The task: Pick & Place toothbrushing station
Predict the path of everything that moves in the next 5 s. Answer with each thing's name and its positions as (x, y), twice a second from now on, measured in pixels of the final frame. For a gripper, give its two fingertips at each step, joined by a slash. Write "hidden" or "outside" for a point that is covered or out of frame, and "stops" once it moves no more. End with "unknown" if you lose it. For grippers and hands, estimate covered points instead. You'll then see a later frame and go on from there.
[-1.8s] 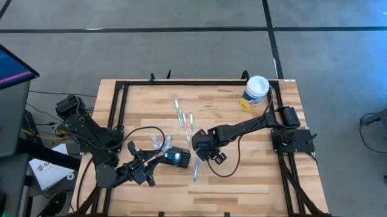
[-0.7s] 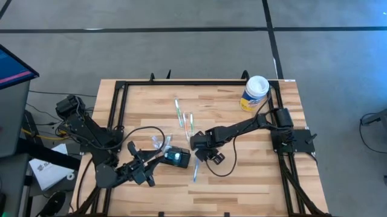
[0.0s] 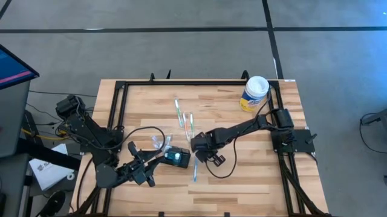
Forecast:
light blue wrapped toothbrush: (198, 151) (193, 151) (188, 151) (183, 151) (175, 151) (175, 153) stops
robot's left gripper: (162, 151)/(164, 156) (162, 151)/(164, 155) (162, 151)/(164, 155) (165, 152)/(167, 157) (168, 151)/(170, 155) (173, 151)/(175, 156) (182, 147)/(183, 152) (182, 150)/(183, 155) (181, 153)/(181, 154) (179, 156)/(180, 157) (178, 155)/(178, 156)
robot's right gripper: (207, 153)/(207, 153) (202, 148)/(202, 148) (196, 146)/(196, 146) (184, 149)/(184, 149) (175, 150)/(175, 150) (173, 157)/(173, 157) (174, 158)/(174, 158) (174, 158)/(174, 158) (174, 157)/(174, 157) (174, 159)/(174, 156) (185, 153)/(184, 151)

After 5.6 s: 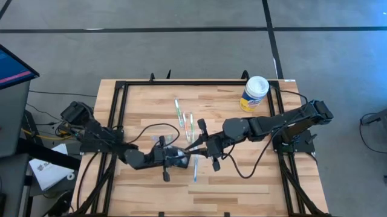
robot's left gripper: (185, 155)/(185, 156) (186, 154)/(186, 155) (186, 153)/(186, 156) (186, 154)/(186, 156) (186, 155)/(186, 158) (186, 151)/(187, 158) (181, 144)/(182, 151) stops
robot's right gripper: (186, 153)/(185, 150) (186, 153)/(186, 150) (187, 153)/(186, 151) (187, 153)/(186, 151) (187, 153)/(186, 151) (187, 144)/(186, 141) (200, 124)/(200, 122) (209, 127)/(209, 125) (209, 133)/(208, 131) (204, 131)/(204, 131) (198, 134)/(196, 132)

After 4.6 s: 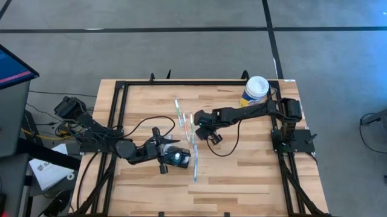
green wrapped toothbrush: (192, 128) (192, 128) (192, 128) (192, 128) (193, 129) (194, 130) (194, 130) (193, 129) (189, 128) (187, 131) (185, 133)
robot's right gripper: (202, 131)/(202, 131) (197, 135)/(194, 133) (195, 140)/(191, 137) (195, 139)/(191, 136) (193, 139)/(189, 137) (191, 138)/(191, 137) (190, 133)/(190, 133) (189, 131)/(189, 131) (187, 128)/(187, 128) (186, 131)/(186, 131) (185, 136)/(185, 136)

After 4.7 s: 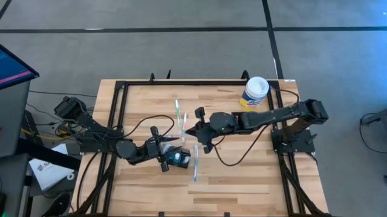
green wrapped toothbrush: (186, 132) (185, 134) (184, 137) (182, 137) (181, 136) (180, 138) (179, 145) (180, 150) (182, 152) (183, 154) (183, 155)
robot's left gripper: (179, 139)/(182, 146) (181, 134)/(184, 142) (185, 131)/(187, 138) (186, 135)/(186, 136) (183, 135)/(183, 135) (180, 138)/(180, 139) (180, 146)/(180, 146) (179, 149)/(179, 149) (182, 152)/(182, 152) stops

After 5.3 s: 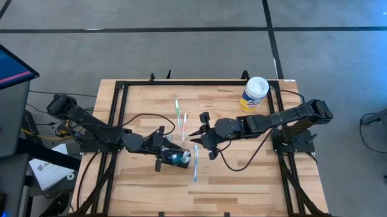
blue wrapped toothbrush: (196, 163) (196, 163) (196, 163) (196, 163) (196, 163) (196, 163) (197, 163) (202, 159) (204, 148) (200, 140) (193, 137)
robot's left gripper: (181, 149)/(181, 152) (179, 146)/(179, 149) (179, 145)/(179, 149) (179, 146)/(179, 149) (179, 146)/(179, 150) (176, 150)/(176, 154) (176, 150)/(176, 154) (176, 150)/(176, 154) (176, 150)/(176, 154) (176, 151)/(176, 154) (173, 152)/(173, 156)
robot's right gripper: (190, 140)/(189, 136) (200, 149)/(199, 145) (200, 154)/(201, 151) (199, 154)/(201, 152) (199, 155)/(201, 153) (196, 156)/(200, 152) (196, 156)/(199, 153) (200, 152)/(200, 152) (202, 142)/(202, 142) (199, 133)/(199, 133) (193, 130)/(193, 130)

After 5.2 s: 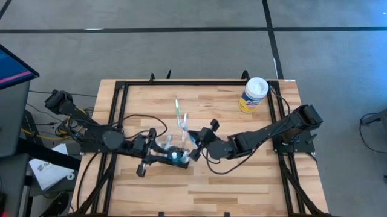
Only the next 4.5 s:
blue wrapped toothbrush: (190, 137) (188, 140) (186, 143) (184, 146) (183, 149) (182, 153) (181, 154) stops
robot's left gripper: (170, 154)/(169, 158) (166, 160)/(164, 163) (166, 159)/(164, 163) (166, 159)/(164, 163) (166, 159)/(164, 163) (166, 159)/(164, 163) (166, 159)/(164, 163) (166, 159)/(164, 163) (167, 152)/(166, 156) (161, 106)/(161, 107)
robot's right gripper: (189, 131)/(189, 131) (182, 137)/(182, 137) (188, 138)/(188, 138) (183, 142)/(183, 142) (182, 144)/(182, 144) (182, 149)/(182, 148) (182, 151)/(183, 144) (188, 131)/(190, 126) (190, 116)/(192, 112) (191, 117)/(192, 113)

